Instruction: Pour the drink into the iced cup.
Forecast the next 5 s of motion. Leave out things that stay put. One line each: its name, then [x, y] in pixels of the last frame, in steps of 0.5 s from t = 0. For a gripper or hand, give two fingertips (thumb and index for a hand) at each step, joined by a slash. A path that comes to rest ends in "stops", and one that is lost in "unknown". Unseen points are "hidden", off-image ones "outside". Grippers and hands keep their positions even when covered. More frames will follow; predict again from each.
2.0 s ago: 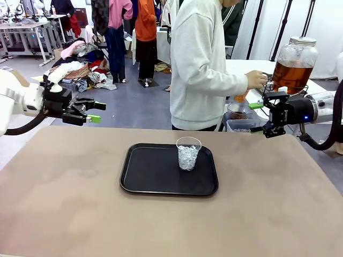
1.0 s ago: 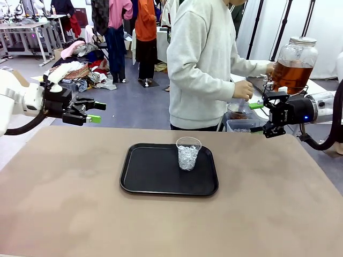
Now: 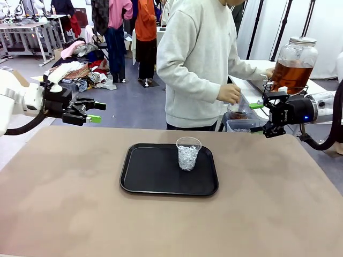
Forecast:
hand on the left: [237, 97]/[238, 102] [206, 94]/[212, 96] [175, 114]/[178, 117] [162, 123]/[161, 127] [157, 127]/[154, 130] [146, 128]/[143, 132] [138, 129]/[135, 133] [137, 129]/[134, 133] [138, 129]/[135, 133] [141, 129]/[138, 133] [144, 130]/[141, 134]
hand on the right: [269, 75]/[277, 72] [245, 84]/[251, 81] [226, 120]/[230, 124] [227, 126]/[229, 130] [219, 129]/[221, 132] [207, 112]/[205, 119] [196, 112]/[194, 127] [191, 118]/[190, 137] [189, 119]/[190, 138] stops

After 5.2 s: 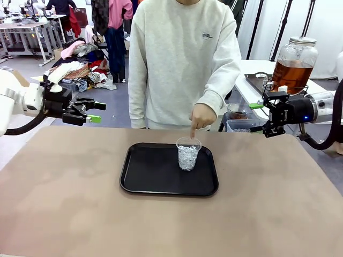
hand on the right: [190, 119]/[192, 139] [189, 116]/[188, 134] [189, 115]/[189, 132] [192, 114]/[192, 131] [191, 115]/[191, 131] [192, 114]/[191, 131] [192, 114]/[192, 131] [192, 115]/[192, 132] [192, 115]/[192, 133] [192, 115]/[192, 132] [194, 110]/[193, 124]
robot's right gripper: [250, 130]/[249, 108] [247, 128]/[248, 112] [244, 124]/[246, 118] [244, 124]/[245, 119] [242, 125]/[242, 124] [228, 130]/[228, 141] [216, 133]/[218, 147] [217, 133]/[218, 147] [214, 139]/[217, 153] [212, 140]/[215, 154] [207, 144]/[210, 158]

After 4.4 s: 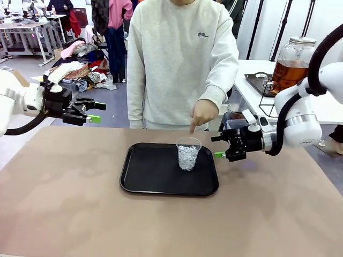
clear plastic cup with ice: [188, 154] [188, 154] [188, 154] [188, 154] [188, 154] [188, 154] [188, 154] [188, 153] [186, 152] [187, 146] [190, 120]
hand on the right: [191, 116]/[191, 134] [193, 111]/[193, 126] [196, 107]/[194, 118] [198, 106]/[197, 114] [205, 121]/[206, 127] [207, 128]/[208, 132] [206, 129]/[208, 133] [206, 129]/[208, 133] [206, 130]/[208, 133] [206, 130]/[208, 133] outside
robot's right gripper: [213, 140]/[215, 154] [208, 143]/[211, 157] [202, 146]/[205, 160] [198, 146]/[202, 161] [195, 146]/[198, 160] [190, 148]/[193, 162] [184, 149]/[186, 162] [181, 151]/[183, 163] [180, 151]/[181, 161] [180, 144]/[181, 154] [181, 119]/[182, 129]

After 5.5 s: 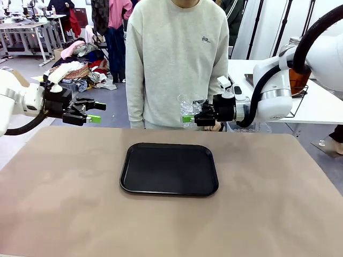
clear plastic cup with ice: [191, 111] [191, 110] [191, 111] [191, 111] [191, 111] [191, 111] [191, 111] [191, 110] [191, 108] [191, 106] [193, 104]
hand on the right: [207, 128]/[211, 132] [197, 93]/[193, 97] [189, 84]/[176, 83] [194, 92]/[177, 90] [199, 101]/[177, 97] [202, 107]/[178, 101] [202, 107]/[178, 101] [202, 106]/[178, 100] [202, 105]/[178, 99] [202, 102]/[179, 97] [203, 100]/[181, 94]
robot's right gripper: [182, 110]/[183, 119] [182, 110]/[183, 120] [182, 111]/[183, 120] [182, 110]/[183, 119] [182, 110]/[183, 119] [182, 111]/[183, 120] [182, 111]/[183, 120] [182, 111]/[183, 120] [184, 109]/[185, 121] [195, 107]/[196, 118] [210, 109]/[211, 119]

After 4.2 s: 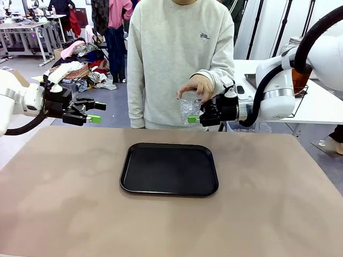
clear plastic cup with ice: [191, 108] [192, 105] [193, 103] [196, 98] [217, 90] [238, 89] [251, 92] [259, 95] stops
hand on the left: outside outside outside [149, 128]/[146, 133] [198, 109]/[199, 113] [240, 89]/[244, 92] [257, 81]/[261, 83] [268, 75]/[272, 76] [272, 75]/[276, 74] stops
hand on the right: [202, 104]/[178, 99] [203, 101]/[180, 95] [204, 99]/[181, 92] [206, 94]/[185, 86] [227, 87]/[208, 81] [238, 84]/[235, 81] [242, 90]/[249, 87] [249, 97]/[255, 96] [251, 97]/[257, 95] stops
robot's right gripper: [187, 108]/[188, 120] [201, 107]/[202, 118] [215, 108]/[216, 119] [218, 107]/[220, 118] stops

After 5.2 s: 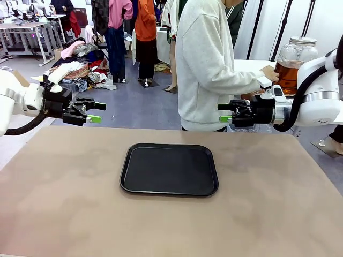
clear plastic cup with ice: [260, 95] [260, 95] [260, 95] [259, 95] [255, 95] [248, 91] [248, 79] [257, 77] [266, 75] [268, 74] [269, 74]
hand on the left: [275, 76]/[279, 75] [275, 76]/[279, 75] [275, 76]/[279, 74] [272, 76]/[275, 75] [268, 76]/[272, 76] [267, 78]/[270, 80] [258, 89]/[261, 94] [239, 106]/[239, 112] [219, 124]/[217, 130] [214, 124]/[212, 130] [212, 123]/[209, 129]
hand on the right: [252, 96]/[258, 94] [252, 96]/[258, 94] [252, 96]/[258, 94] [251, 97]/[257, 94] [250, 97]/[256, 94] outside [249, 73]/[255, 72] [257, 72]/[264, 71] [265, 71]/[273, 70] [261, 66]/[267, 64] outside

